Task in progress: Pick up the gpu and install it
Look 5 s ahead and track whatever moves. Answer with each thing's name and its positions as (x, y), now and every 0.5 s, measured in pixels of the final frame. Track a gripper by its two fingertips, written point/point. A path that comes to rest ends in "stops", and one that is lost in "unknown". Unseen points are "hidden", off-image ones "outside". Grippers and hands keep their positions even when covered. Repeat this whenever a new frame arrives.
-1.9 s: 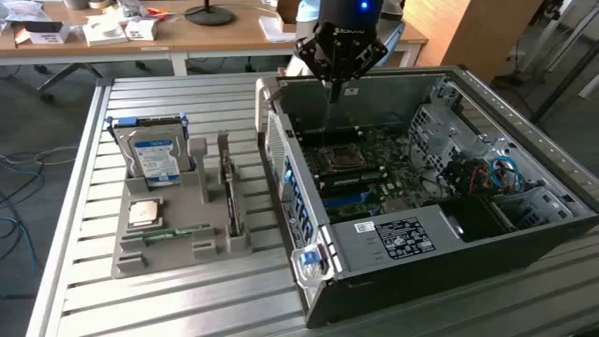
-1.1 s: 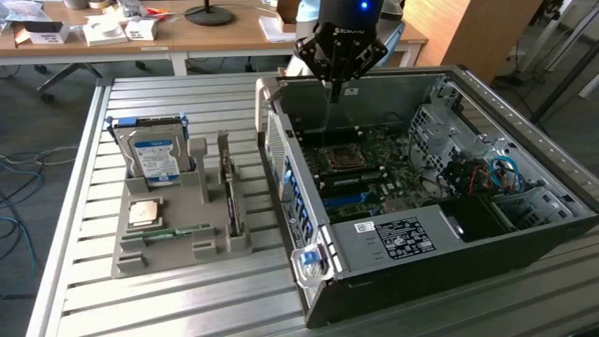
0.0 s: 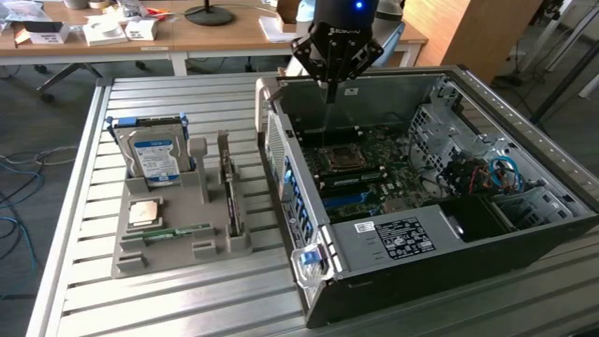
gripper: (327, 99)/(326, 99) (321, 100)/(321, 100) (316, 100)/(315, 100) (311, 101)/(311, 101) (306, 101)/(306, 101) (301, 101)/(301, 101) (296, 102)/(296, 102) (290, 102)/(290, 102) (284, 103)/(284, 103) (278, 103)/(278, 103) (272, 104)/(272, 104)

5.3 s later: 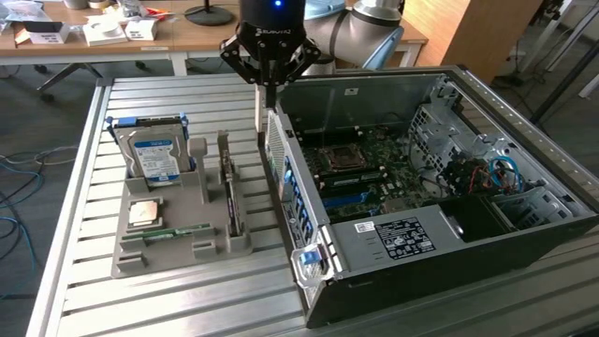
gripper: (268, 104)/(268, 104) (262, 105)/(262, 105) (256, 105)/(255, 105) (248, 106)/(248, 106) (240, 106)/(240, 106) (233, 107)/(232, 107) (229, 107)/(228, 107) (225, 108)/(225, 108) stops

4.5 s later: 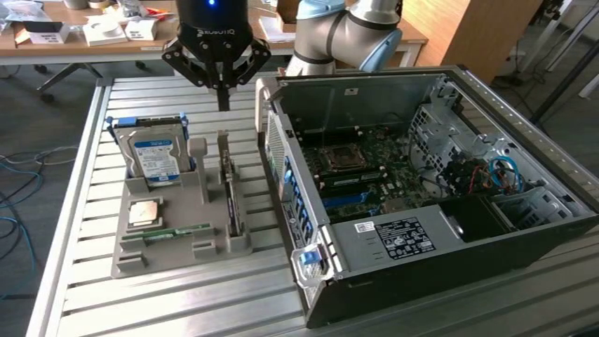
gripper: (223, 108)/(223, 108) (222, 108)/(222, 108) (222, 108)/(222, 108) (222, 109)/(222, 109) (223, 111)/(222, 111) (223, 113)/(223, 113) (223, 113)/(223, 113) (223, 114)/(223, 114) (224, 116)/(223, 116) (224, 119)/(224, 119) (225, 122)/(224, 122)

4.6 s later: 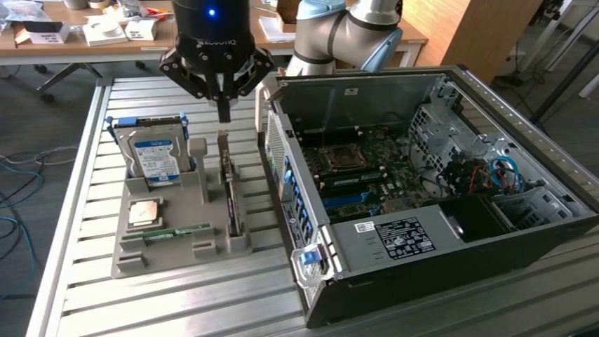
gripper: (224, 119)/(224, 119) (225, 122)/(224, 122) (225, 123)/(225, 123) (225, 123)/(225, 123) (225, 123)/(225, 123) (228, 123)/(221, 124) (235, 123)/(215, 124) (237, 122)/(212, 124) (237, 122)/(212, 124) (237, 124)/(213, 126) (237, 128)/(213, 129)

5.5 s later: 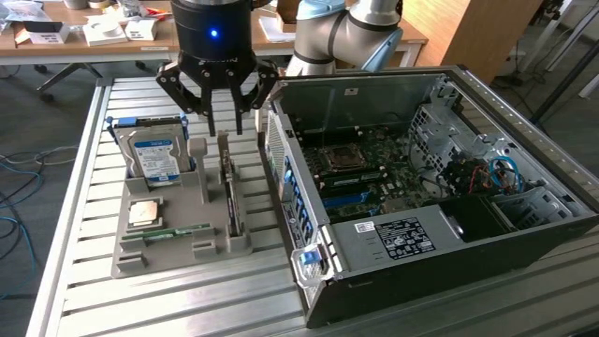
gripper: (237, 131)/(213, 133) (238, 135)/(214, 137) (238, 138)/(214, 140) (238, 138)/(214, 140) (238, 139)/(214, 141) (238, 141)/(215, 143) (238, 143)/(215, 145) (238, 145)/(215, 147) stops

